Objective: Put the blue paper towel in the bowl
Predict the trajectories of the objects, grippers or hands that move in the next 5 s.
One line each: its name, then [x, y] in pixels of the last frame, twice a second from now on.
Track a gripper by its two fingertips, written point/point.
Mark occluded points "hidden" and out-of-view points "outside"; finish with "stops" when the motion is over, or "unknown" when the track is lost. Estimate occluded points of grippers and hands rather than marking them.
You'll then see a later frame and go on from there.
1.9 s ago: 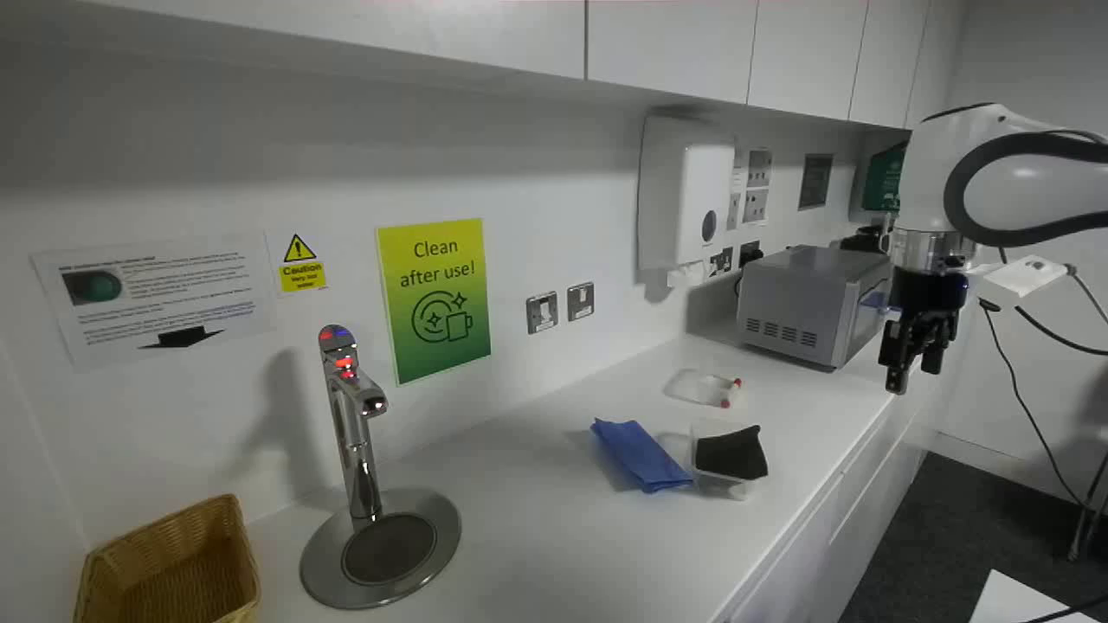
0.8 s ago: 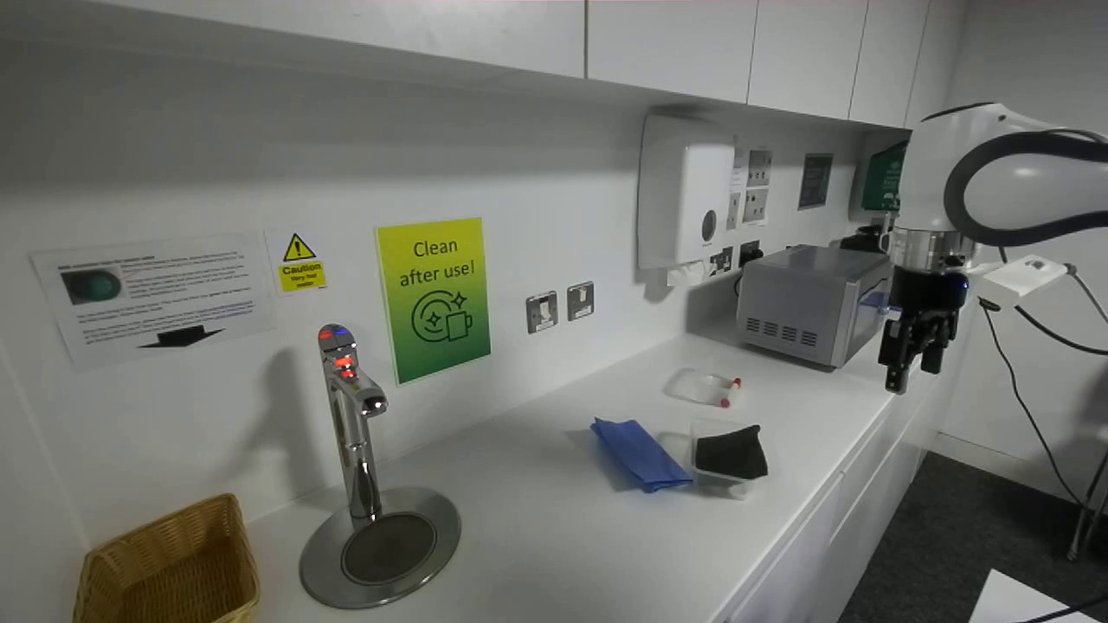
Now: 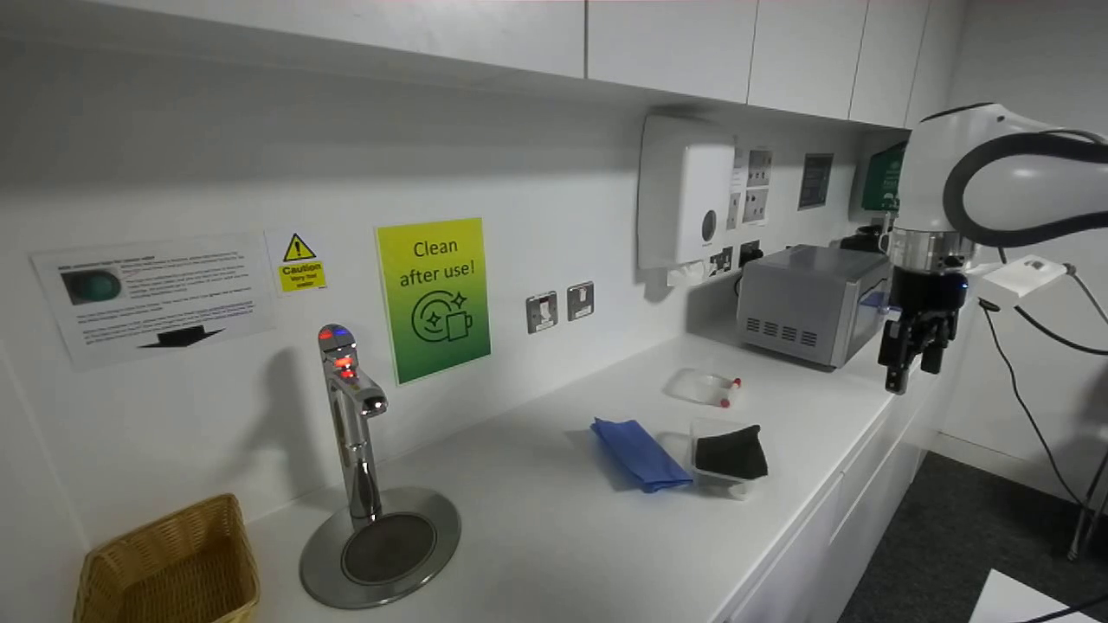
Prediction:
gripper: [927, 371]/[895, 391] [903, 353]/[867, 377] [840, 331]/[806, 355] [787, 335]/[758, 364] [787, 336]/[758, 365] [787, 336]/[758, 365] [787, 336]/[758, 365] [778, 343]/[750, 372] [736, 347]/[707, 375] [701, 364]/[669, 391] [671, 383]/[639, 411]

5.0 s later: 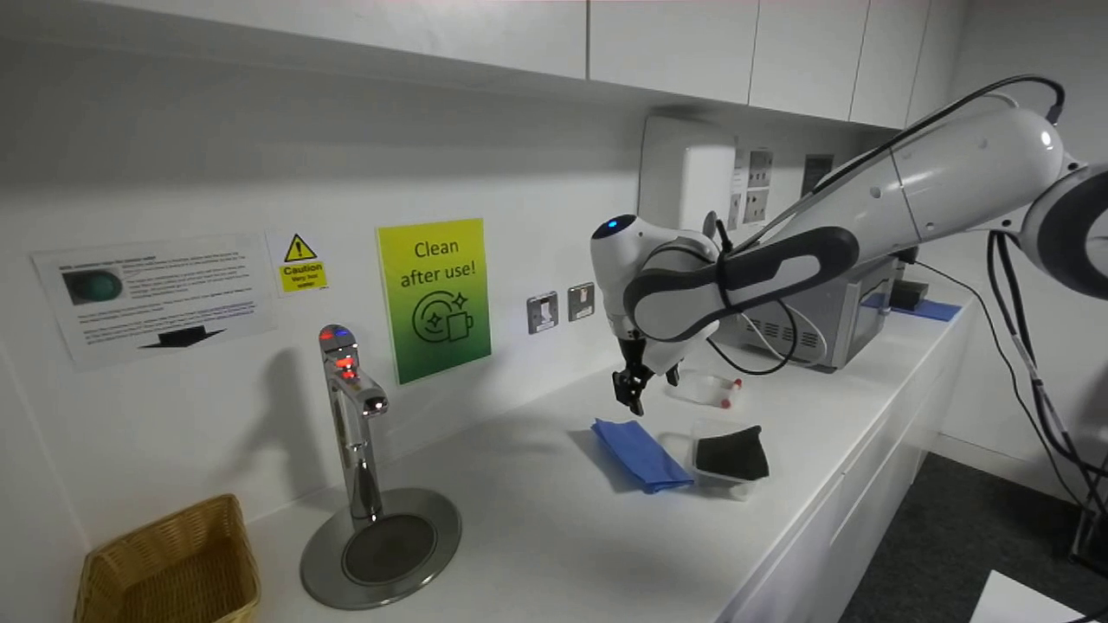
blue paper towel: [641, 455] [641, 455] [641, 455] [641, 455] [641, 455] [642, 455] [643, 456] [648, 456] [647, 452] [642, 434] [654, 398]
gripper: [671, 383]/[639, 411] [665, 389]/[634, 417] [657, 390]/[624, 414] [645, 394]/[612, 417] [645, 411]/[613, 434] [644, 425]/[612, 449] [645, 436]/[613, 460] [645, 439]/[619, 459] [637, 442]/[629, 447] [637, 406]/[636, 406] [657, 352]/[656, 352]

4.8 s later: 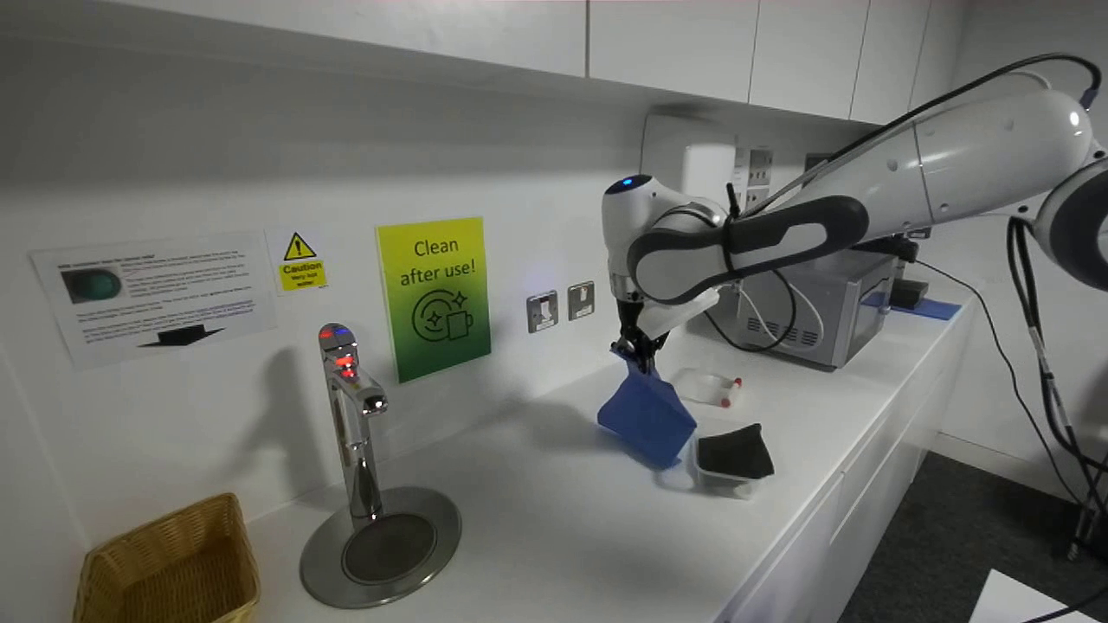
blue paper towel: [646, 414] [667, 375] [692, 358] [717, 344] [731, 363] [742, 390] [752, 413] [759, 422] [766, 427] stops
gripper: [646, 372]/[646, 373] [674, 329]/[673, 329] [703, 300]/[702, 301] [733, 286]/[732, 286] [748, 311]/[747, 311] [757, 334]/[756, 334] [769, 359]/[768, 360] [785, 368]/[784, 368] [789, 379]/[788, 379] [788, 400]/[787, 401] [785, 401]/[784, 401]

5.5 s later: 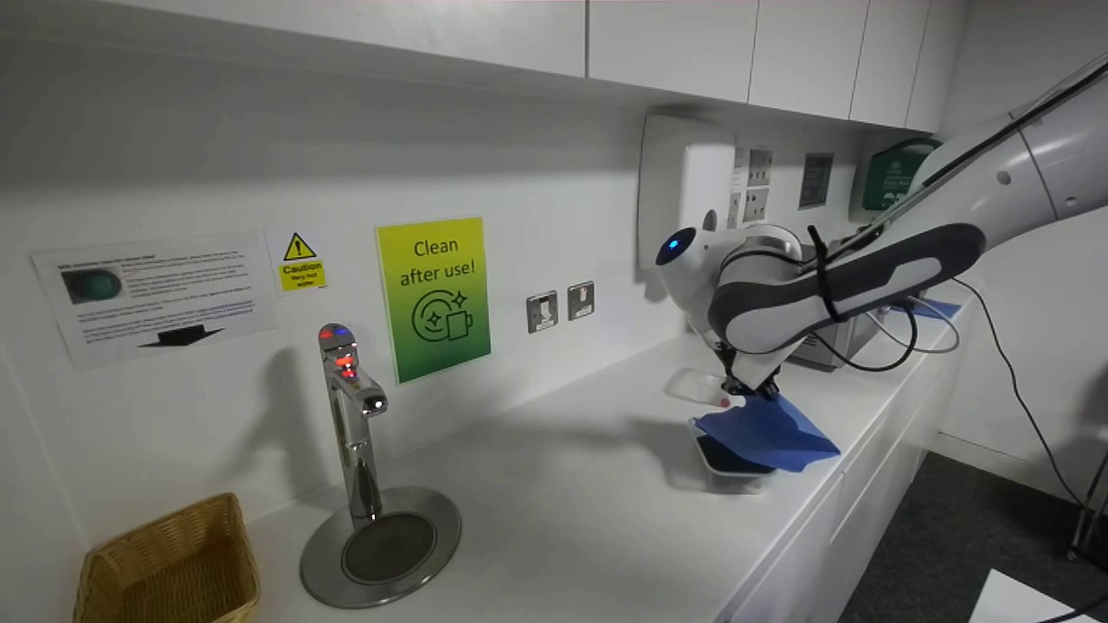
blue paper towel: [767, 433] [762, 436] [743, 432] [733, 431] [728, 431] [721, 427] [708, 405] [698, 390] [696, 398] [696, 413] [696, 418]
clear plastic container: [732, 455] [731, 454] [717, 449] [708, 445] [701, 441] [694, 438] [686, 440] stops
black scouring pad: [736, 452] [734, 450] [721, 446] [712, 442] [706, 438] [700, 435] [692, 437] stops
gripper: [772, 396]/[771, 396] [761, 406]/[761, 407] [743, 415]/[743, 415] [703, 414]/[703, 415] [700, 419]/[699, 420] [715, 423]/[715, 423] [704, 384]/[703, 384] [700, 342]/[699, 343] [692, 362]/[691, 363] [694, 389]/[694, 389] [698, 400]/[697, 401]

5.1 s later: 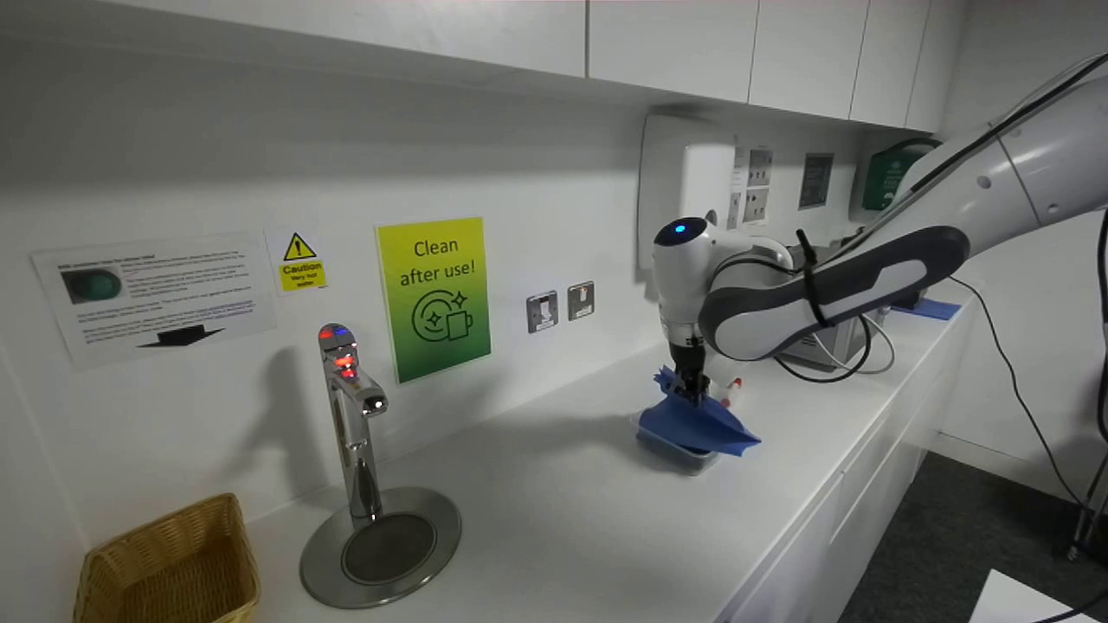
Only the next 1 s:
gripper: [701, 399]/[696, 404] [708, 388]/[687, 411] [702, 364]/[673, 395]

